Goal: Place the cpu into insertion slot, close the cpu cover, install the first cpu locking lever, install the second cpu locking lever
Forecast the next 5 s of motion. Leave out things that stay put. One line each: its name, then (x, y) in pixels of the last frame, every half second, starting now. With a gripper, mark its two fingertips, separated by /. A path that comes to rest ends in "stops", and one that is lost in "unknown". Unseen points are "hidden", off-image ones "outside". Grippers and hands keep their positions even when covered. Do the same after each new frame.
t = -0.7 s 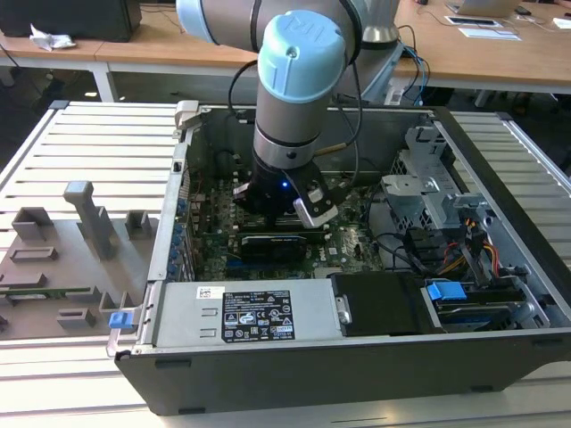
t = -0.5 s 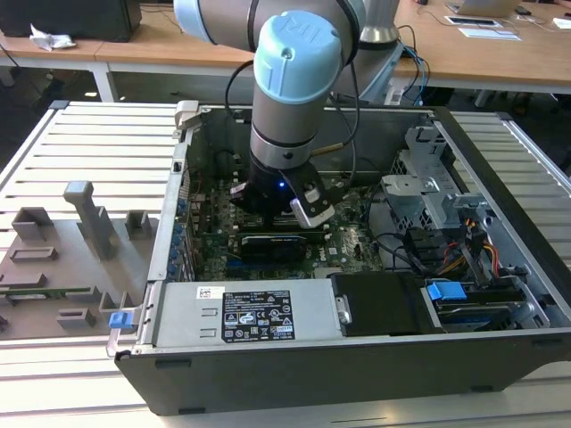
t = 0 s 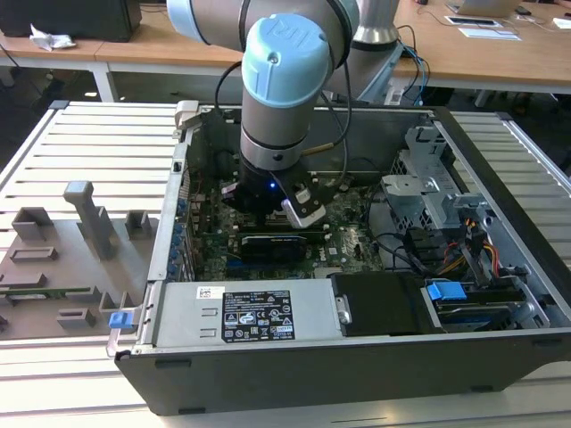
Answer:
black robot gripper: (258, 226)/(262, 226) (257, 226)/(261, 226) (256, 225)/(260, 225) (256, 223)/(260, 223) (256, 219)/(260, 219) (256, 217)/(260, 217) (256, 216)/(260, 216) (268, 216)/(272, 216) (279, 216)/(284, 216) (292, 216)/(296, 216) (305, 216)/(310, 216)

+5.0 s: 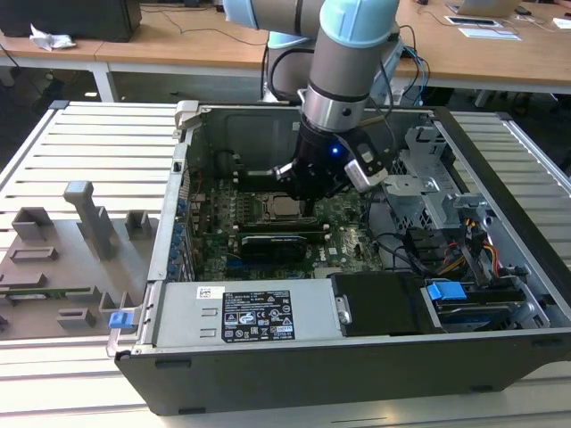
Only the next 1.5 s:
black robot gripper: (305, 216)/(310, 216) (313, 216)/(317, 216) (318, 212)/(322, 212) (321, 203)/(326, 203)

